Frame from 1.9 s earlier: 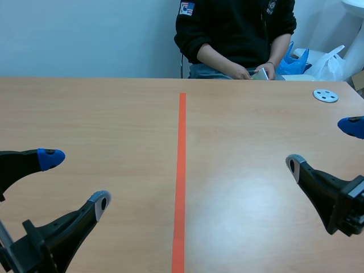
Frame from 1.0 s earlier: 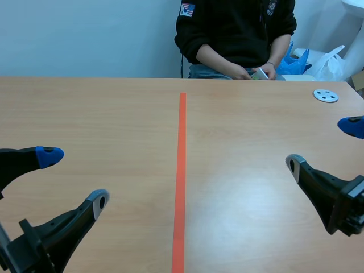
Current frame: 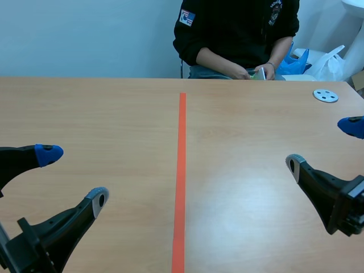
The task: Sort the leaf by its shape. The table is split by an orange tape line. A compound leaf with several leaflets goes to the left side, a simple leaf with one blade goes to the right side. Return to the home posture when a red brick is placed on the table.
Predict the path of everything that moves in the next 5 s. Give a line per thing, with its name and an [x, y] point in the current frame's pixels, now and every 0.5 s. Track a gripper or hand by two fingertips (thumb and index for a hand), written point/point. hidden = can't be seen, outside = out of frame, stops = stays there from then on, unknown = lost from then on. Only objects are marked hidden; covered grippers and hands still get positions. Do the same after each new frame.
white card with maple leaf: [259, 76] [217, 93] [175, 138] [179, 159] [179, 159] [179, 159] [179, 159] [179, 159] [179, 159] [181, 159] [172, 152]
large white card with grey branching leaf: hidden hidden hidden hidden hidden hidden hidden hidden [316, 81] [337, 71] [328, 69]
hand on the left: [251, 76]/[249, 80] [210, 96]/[202, 104] [191, 141]/[164, 149] [204, 145]/[170, 149] [220, 72]/[211, 75] [222, 75]/[214, 78] [225, 77]/[218, 81] [227, 78]/[219, 82] [227, 78]/[219, 82] [225, 78]/[217, 83] [238, 75]/[233, 81]
hand on the right: [255, 70]/[266, 80] [262, 72]/[272, 81] [265, 74]/[276, 81] [262, 76]/[274, 81] [268, 74]/[271, 79] [284, 76]/[289, 80] [301, 78]/[306, 80] [305, 78]/[314, 80] [307, 77]/[314, 80] [330, 63]/[337, 63] [326, 60]/[334, 57]
robot's left gripper: [59, 155]/[100, 188] [59, 155]/[100, 188] [59, 155]/[100, 188] [60, 156]/[100, 189] [61, 158]/[101, 193] [84, 159]/[119, 192] [120, 154]/[150, 181] [155, 144]/[183, 167] [160, 148]/[185, 169] [178, 155]/[192, 166] [178, 155]/[178, 156]

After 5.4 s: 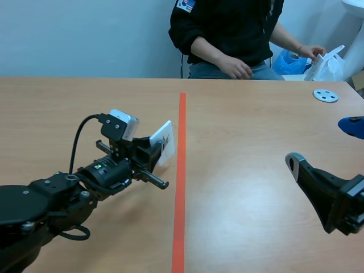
white card with maple leaf: [163, 144] [115, 132] [71, 131] [28, 137] [27, 145] [32, 150] stops
large white card with grey branching leaf: [315, 69] [290, 52] [282, 49] [280, 53] [279, 55] [278, 55] [279, 54] [252, 65] [198, 106] [181, 143] [182, 146]
hand on the left: [252, 73]/[249, 78] [283, 62]/[279, 69] [285, 62]/[284, 69] [280, 64]/[279, 71] [278, 66]/[277, 73] [277, 67]/[276, 75] [277, 66]/[276, 73] [247, 78]/[243, 87] [196, 121]/[179, 129] [195, 157]/[159, 157] [209, 134]/[175, 132]
hand on the right: [316, 60]/[324, 55] [298, 46]/[300, 40] [290, 36]/[291, 38] [288, 38]/[292, 46] [287, 41]/[289, 46] [286, 43]/[287, 45] [294, 42]/[294, 51] [293, 56]/[297, 68] [275, 81]/[283, 85] outside outside
robot's left gripper: [160, 142]/[160, 143] [109, 131]/[109, 131] [64, 127]/[64, 127] [20, 131]/[20, 131] [21, 144]/[27, 143] [6, 113]/[43, 109] [18, 74]/[69, 92] [44, 145]/[95, 162] [44, 154]/[97, 173] stops
robot's right gripper: [294, 156]/[342, 125] [294, 156]/[342, 125] [294, 156]/[342, 125] [294, 156]/[342, 125] [294, 156]/[342, 125] [294, 156]/[342, 125] [294, 156]/[342, 125] [294, 156]/[342, 125] [294, 156]/[342, 125] [294, 156]/[342, 125] [283, 165]/[325, 138]

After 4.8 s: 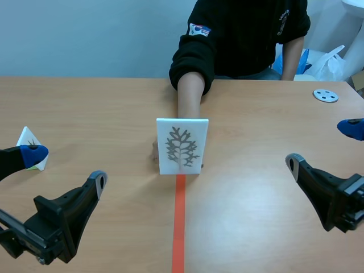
large white card with grey branching leaf: [182, 146] [182, 146] [182, 146] [182, 146] [182, 146] [183, 146] [198, 124] [230, 115] [288, 124] [347, 134] [345, 137]
white card with green lobed leaf: hidden hidden hidden hidden hidden [270, 62] [259, 66] [253, 69] [253, 70] [253, 72] [253, 74]
hand on the left: [202, 166]/[158, 161] [218, 85]/[202, 89] [223, 78]/[217, 82] [238, 73]/[235, 79] [253, 67]/[254, 75] [268, 62]/[272, 71] [255, 66]/[257, 75] [247, 68]/[249, 77] [245, 70]/[249, 78] stops
hand on the right: outside [288, 80]/[296, 85] [286, 42]/[291, 46] [281, 45]/[286, 51] [276, 49]/[280, 55] [271, 52]/[274, 60] [267, 54]/[270, 62] [263, 56]/[266, 66] [262, 61]/[265, 71] [261, 66]/[263, 77] [260, 66]/[267, 78]
robot's right gripper: [294, 158]/[341, 128] [260, 162]/[297, 140] [201, 159]/[235, 139] [167, 159]/[201, 137] [169, 158]/[192, 142] [180, 160]/[190, 153] [185, 149]/[187, 148] [248, 109]/[250, 108] [341, 103]/[344, 103] [347, 141]/[349, 142] [342, 141]/[355, 144]

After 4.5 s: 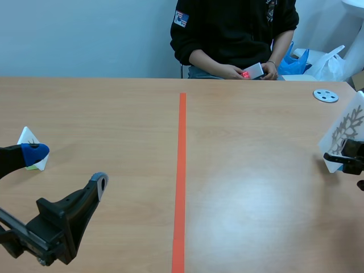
large white card with grey branching leaf: [347, 134] [345, 137] [343, 140] stops
white card with green lobed leaf: [253, 72] [253, 74] [254, 76] [254, 76] [254, 76] [237, 69] [193, 120] [178, 164] [180, 168] stops
hand on the left: [244, 72]/[249, 78] [245, 72]/[250, 78] [246, 73]/[251, 78] [246, 73]/[250, 79] [245, 73]/[250, 78] [230, 71]/[231, 79] [200, 123]/[182, 132] [202, 157]/[158, 162] [217, 117]/[187, 120] [228, 78]/[223, 82] [234, 78]/[229, 82]
hand on the right: [261, 66]/[263, 77] [260, 66]/[267, 78] [259, 67]/[270, 77] [259, 67]/[268, 76] [259, 67]/[269, 76] [261, 67]/[271, 77] [263, 70]/[275, 79] [263, 70]/[277, 80] [262, 67]/[274, 79] [262, 65]/[271, 78] [262, 66]/[271, 78]
robot's right gripper: [347, 141]/[349, 142] [342, 141]/[355, 144] [331, 116]/outside [320, 105]/outside [286, 140]/[336, 121] [274, 169]/[324, 145] [274, 169]/[324, 146] [276, 168]/[326, 145] [259, 176]/[304, 150] [206, 188]/[242, 164] [159, 176]/[195, 153]

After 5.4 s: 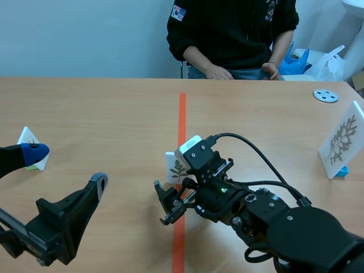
white card with green lobed leaf: [180, 168] [179, 167] [176, 167] [228, 149] [296, 148] [333, 160] [333, 169] [330, 175] stops
white card with fern leaf: hidden hidden hidden hidden hidden hidden [315, 72] [322, 78] [281, 81] [258, 81] [260, 82]
hand on the left: [233, 78]/[229, 82] [233, 78]/[228, 82] [239, 78]/[234, 82] [241, 78]/[236, 82] [243, 78]/[238, 82] [245, 78]/[239, 82] [245, 78]/[239, 82] [245, 78]/[239, 82] [247, 78]/[241, 81] stops
hand on the right: [263, 67]/[271, 78] [263, 67]/[271, 78] [271, 66]/[275, 68] [275, 70]/[279, 72] outside [276, 69]/[279, 73] [305, 65]/[309, 64] [322, 73]/[329, 72] [285, 77]/[290, 80] [263, 78]/[271, 80] [265, 79]/[272, 81]
robot's right gripper: [159, 181]/[183, 163] [173, 177]/[184, 168] [179, 169]/[180, 167] [225, 144]/[227, 142] [301, 155]/[303, 154] [335, 162]/[337, 162] [335, 168]/[338, 168] [327, 168]/[348, 171] [314, 149]/[359, 149] [335, 126]/outside [323, 145]/outside

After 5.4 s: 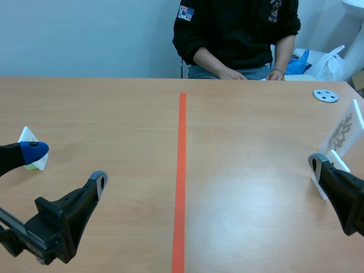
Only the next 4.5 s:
white card with fern leaf: [262, 83] [202, 122] [178, 160] [178, 168] [178, 168] [178, 168] [178, 168] [178, 168] [175, 168] [179, 145]
hand on the left: [247, 78]/[242, 82] [203, 120]/[184, 129] [189, 151]/[160, 165] [215, 132]/[170, 142] [218, 87]/[204, 92] [236, 78]/[230, 82] stops
hand on the right: [266, 79]/[273, 82] [271, 80]/[277, 84] [272, 81]/[279, 85] [272, 82]/[279, 86] [272, 82]/[278, 85] [272, 80]/[278, 84] [275, 62]/[281, 65] [279, 68]/[284, 70] outside [300, 80]/[307, 80]
robot's right gripper: [317, 157]/outside [317, 156]/outside [317, 152]/outside [287, 146]/[339, 120] [229, 164]/[268, 140] [173, 168]/[210, 146] [149, 177]/[184, 155] [156, 174]/[176, 161] [174, 181]/[179, 178] [176, 161]/[179, 159]

